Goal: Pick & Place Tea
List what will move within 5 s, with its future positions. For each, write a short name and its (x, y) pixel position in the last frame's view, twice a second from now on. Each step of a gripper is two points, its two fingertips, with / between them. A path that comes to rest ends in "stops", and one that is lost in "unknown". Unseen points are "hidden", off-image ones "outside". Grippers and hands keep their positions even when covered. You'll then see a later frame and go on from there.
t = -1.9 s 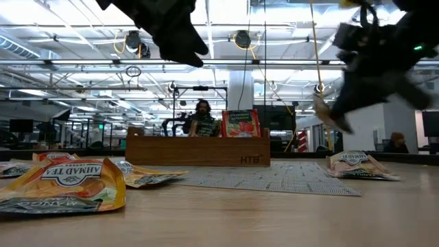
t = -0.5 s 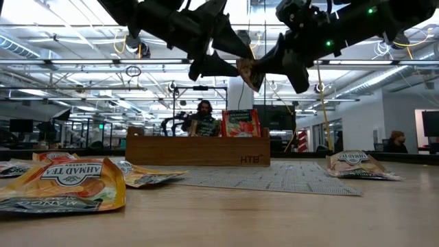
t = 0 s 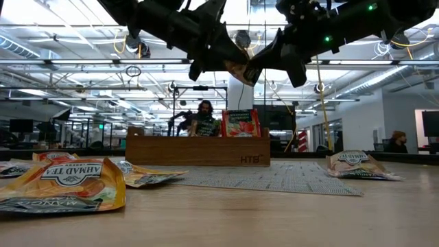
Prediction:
beige tea packet: (242, 70) (241, 69) (240, 42) (213, 17) (216, 19) (238, 37) (281, 81) (282, 71) (272, 59) (270, 61) (268, 57)
robot's left gripper: (246, 66)/(249, 61) (242, 73)/(242, 72) (237, 39)/(238, 38) (217, 15)/(217, 14) (217, 15)/(217, 14) (218, 27)/(219, 20) (251, 57)/(254, 52) (263, 51)/(267, 38) (269, 61)/(277, 37) (273, 63)/(277, 48) (273, 58)/(273, 57)
robot's right gripper: (249, 64)/(249, 64) (256, 60)/(256, 60) (264, 47)/(265, 46) (230, 12)/(230, 20) (222, 17)/(222, 18) (254, 35)/(254, 36) (289, 77)/(289, 77) (290, 65)/(290, 65) (279, 54)/(279, 54) (279, 54)/(279, 54) (285, 58)/(285, 59)

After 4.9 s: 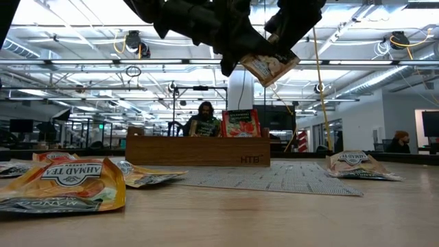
beige tea packet: (270, 61) (259, 39) (248, 17) (211, 59) (203, 98) (205, 119) (204, 133) (204, 138) stops
robot's left gripper: (276, 52)/(276, 52) (269, 68)/(269, 68) (250, 9)/(250, 9) (209, 61)/(209, 61) (211, 95)/(211, 95) (212, 112)/(212, 112) (210, 113)/(213, 112) (208, 87)/(215, 84) (206, 97)/(206, 97) (214, 136)/(215, 136) (211, 139)/(211, 139)
robot's right gripper: (280, 56)/(280, 56) (297, 54)/(296, 55) (291, 59)/(291, 59) (283, 65)/(282, 65) (279, 57)/(279, 57) stops

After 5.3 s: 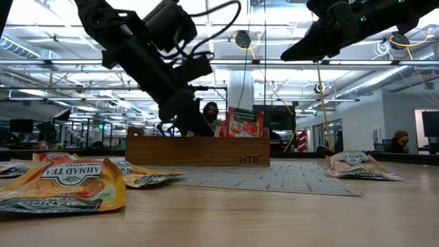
beige tea packet: (359, 166) (359, 166) (359, 166) (359, 166) (359, 166) (350, 156) (338, 143) (276, 79) (250, 53) stops
robot's left gripper: (216, 133)/(217, 133) (205, 44)/(205, 42) (186, 29)/(185, 26) (187, 32)/(185, 28) (185, 34)/(184, 30) (185, 34)/(184, 30) (186, 32)/(185, 28) (199, 21)/(199, 18) (230, 40)/(232, 36) (230, 49)/(236, 40) (238, 51)/(245, 42)
robot's right gripper: (279, 58)/(279, 58) (295, 48)/(292, 50) (388, 114)/(366, 133) (361, 151)/(345, 167) (364, 150)/(348, 175) (355, 166)/(347, 173) (333, 149)/(332, 150) (260, 50)/(260, 50) (251, 57)/(251, 57) stops

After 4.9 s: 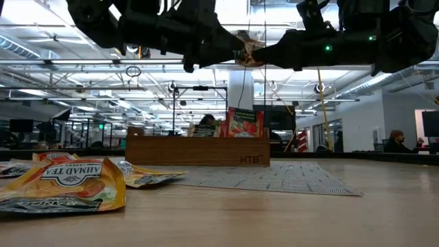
beige tea packet: (249, 51) (248, 51) (211, 65) (189, 81) (191, 101) (192, 121) (194, 129) (196, 132) (196, 133) stops
robot's left gripper: (238, 53)/(245, 43) (239, 52)/(241, 50) (220, 47)/(220, 47) (186, 78)/(186, 78) (198, 115)/(198, 115) (196, 120)/(196, 120) (197, 120)/(197, 120) (196, 112)/(197, 116) (201, 101)/(202, 103) (195, 125)/(193, 125) (201, 131)/(201, 131)
robot's right gripper: (251, 56)/(251, 56) (251, 56)/(251, 56) (260, 50)/(263, 53) (284, 51)/(286, 57) (284, 53)/(286, 58) stops

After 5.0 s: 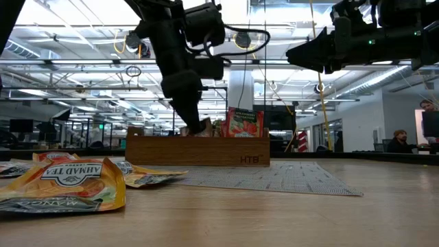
robot's left gripper: (201, 131)/(201, 131) (201, 70)/(200, 66) (191, 48)/(189, 41) (187, 30)/(184, 22) (186, 34)/(183, 26) (185, 38)/(182, 31) (184, 42)/(181, 35) (183, 43)/(180, 36) stops
robot's right gripper: (284, 55)/(286, 60) (301, 45)/(296, 52) outside outside outside outside outside outside outside outside outside

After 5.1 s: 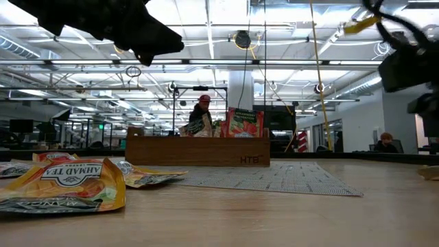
beige tea packet: (435, 173) (428, 171) (395, 151) (321, 103) (272, 73) (266, 77) (265, 73) (263, 69) (261, 67) (223, 82) (195, 118)
robot's left gripper: (186, 45)/(184, 39) (186, 46)/(184, 40) (186, 46)/(184, 40) (199, 27)/(198, 19) (242, 58)/(244, 50) (260, 65)/(270, 41) (252, 71)/(265, 48) (254, 69)/(265, 45) (261, 59)/(262, 58) (228, 62)/(228, 62) (200, 105)/(200, 105)
robot's right gripper: outside outside outside (308, 92)/(308, 92) (270, 81)/(270, 81) (268, 82)/(268, 82) (270, 75)/(270, 75) (268, 74)/(268, 74) (263, 75)/(263, 75) (272, 81)/(273, 77) (274, 71)/(276, 69)

